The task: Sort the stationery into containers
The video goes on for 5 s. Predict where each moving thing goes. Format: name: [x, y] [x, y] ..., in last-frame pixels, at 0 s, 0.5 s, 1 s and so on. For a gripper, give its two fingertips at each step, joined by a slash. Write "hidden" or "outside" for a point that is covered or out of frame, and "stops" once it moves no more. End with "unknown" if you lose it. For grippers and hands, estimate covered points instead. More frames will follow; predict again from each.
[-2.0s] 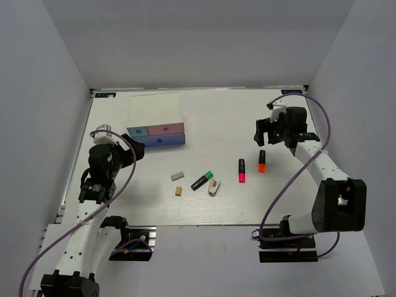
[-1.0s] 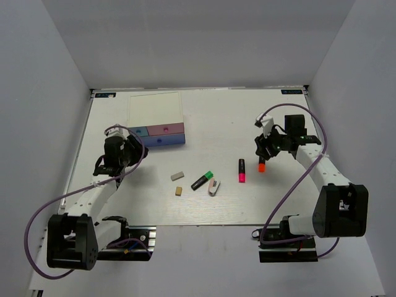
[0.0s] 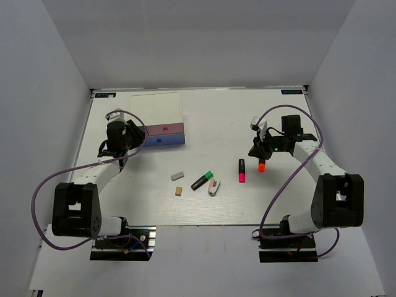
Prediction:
pink highlighter: [242, 171] [242, 171] [242, 171] [242, 171] [242, 171] [242, 171] [242, 171] [242, 171] [242, 171] [240, 170] [196, 134]
robot's left gripper: [137, 136]/[144, 133] [137, 134]/[140, 132] [137, 136]/[139, 135] [136, 146]/[139, 145] [132, 153]/[143, 149] [129, 158]/[143, 153] [130, 161]/[143, 155] [130, 164]/[144, 158] stops
robot's right gripper: [248, 154]/[249, 152] [248, 154]/[249, 153] [248, 154]/[249, 152] [248, 155]/[249, 152] [244, 162]/[250, 148] [246, 154]/[252, 137] [243, 138]/[246, 135] [237, 163]/[244, 159] [238, 169]/[248, 165] [236, 166]/[240, 164] [195, 122]/[195, 116]

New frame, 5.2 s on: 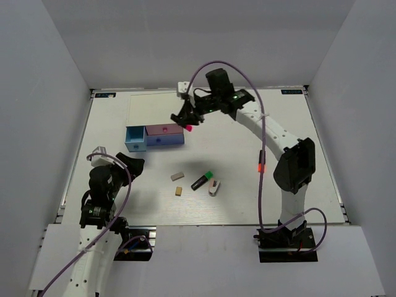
pink highlighter: [182, 123] [136, 128] [131, 133] [135, 134] [137, 134] [137, 134] hidden [137, 134] stops
green highlighter: [202, 181] [202, 181] [202, 181] [202, 181] [202, 181] [202, 181] [202, 181] [202, 181] [202, 181] [196, 164] [189, 144]
robot's left gripper: [130, 168]/[142, 160] [130, 172]/[142, 163] [130, 171]/[143, 162] [130, 170]/[143, 162] [131, 169]/[143, 162] [145, 159]/[149, 158] [176, 162]/[186, 163] [201, 166]/[208, 171] [203, 174]/[210, 180] [205, 176]/[208, 179] [185, 130]/[191, 131]
robot's right gripper: [177, 123]/[177, 118] [133, 128]/[132, 122] [124, 135]/[123, 129] [131, 138]/[129, 124] [142, 122]/[142, 110] [173, 119]/[173, 115] [223, 142]/[230, 133] [241, 148]/[249, 141] [247, 149]/[255, 143] [248, 150]/[256, 144] [247, 157]/[253, 151]

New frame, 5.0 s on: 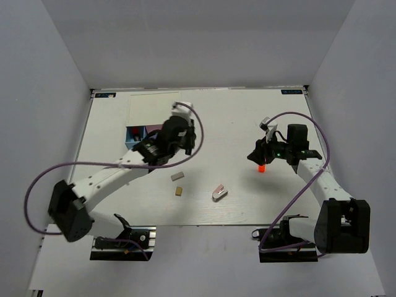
green highlighter: [189, 144] hidden hidden hidden hidden hidden hidden [134, 134] stops
orange highlighter: [262, 161] [262, 161] [262, 161] [262, 161] [262, 161] [262, 161] [262, 161] [262, 161] [262, 161] [256, 156] [226, 127]
robot's left gripper: [189, 135]/[195, 135] [139, 125]/[144, 122] [122, 122]/[126, 117] [122, 123]/[126, 118] [123, 125]/[127, 121] [118, 127]/[128, 115] [120, 129]/[120, 129] [115, 153]/[124, 143] [117, 164]/[126, 154] [120, 173]/[128, 162] [126, 181]/[133, 170]
robot's right gripper: [248, 156]/[253, 151] [247, 157]/[253, 151] [247, 158]/[253, 153] [248, 159]/[253, 154] [248, 159]/[254, 154] [248, 159]/[254, 153] [252, 157]/[254, 156] [261, 154]/[270, 151] [260, 158]/[269, 156] [258, 155]/[262, 155] [231, 126]/[233, 123]

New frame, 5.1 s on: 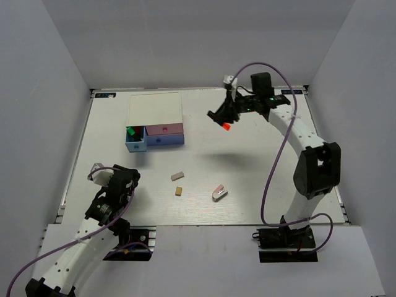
orange highlighter: [219, 121] [160, 119] [139, 125] [127, 129] [128, 131] [129, 134] [130, 136] stops
robot's left gripper: [128, 181]/[135, 170] [129, 182]/[135, 171] [129, 185]/[136, 174] [129, 189]/[136, 177] [128, 189]/[136, 177] [128, 189]/[135, 177] [128, 188]/[135, 177] [125, 187]/[132, 175] [122, 188]/[129, 176] stops
robot's right gripper: [213, 119]/[214, 115] [154, 118]/[154, 113] [128, 117]/[128, 111] [122, 126]/[122, 121] [126, 133]/[126, 123] [129, 126]/[129, 125] [123, 128]/[123, 128] [123, 136]/[123, 135] [131, 140]/[131, 140] [120, 141]/[120, 141] [118, 145]/[118, 145]

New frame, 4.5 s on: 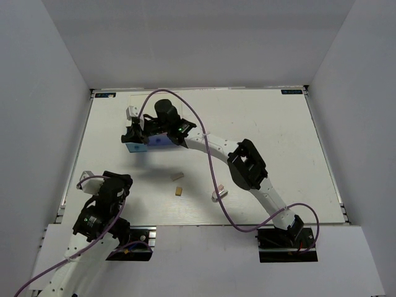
robot's right gripper: [121, 141]/[121, 141] [118, 145]/[118, 145] [118, 136]/[118, 136] [121, 130]/[121, 130] [130, 128]/[131, 122] [138, 135]/[138, 131] [140, 144]/[139, 137] [139, 144]/[138, 140] [139, 143]/[139, 143] [139, 144]/[139, 144] [139, 148]/[139, 148]

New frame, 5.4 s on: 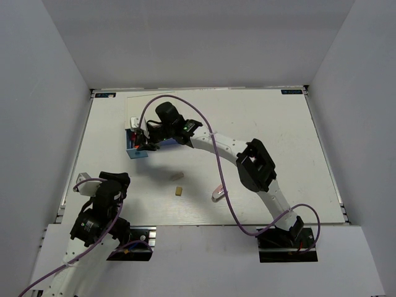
light blue drawer: [137, 144] [137, 140] [137, 139] [137, 139] [137, 138] [137, 138] [136, 135] [136, 134] [136, 133] hidden hidden
robot's left gripper: [119, 186]/[125, 173] [119, 186]/[125, 173] [130, 176]/[130, 175] [140, 163]/[143, 158] [141, 153]/[146, 147] [136, 147]/[140, 141] [133, 141]/[136, 135] [135, 139]/[139, 133] [153, 150]/[158, 146] [160, 136]/[166, 132] [163, 131]/[166, 129]
robot's right gripper: [137, 149]/[137, 144] [136, 137]/[136, 132] [141, 131]/[141, 131] [185, 106]/[185, 106] [219, 120]/[219, 120] [231, 125]/[231, 125] [235, 127]/[236, 126] [231, 136]/[243, 122] [235, 136]/[235, 136] stops

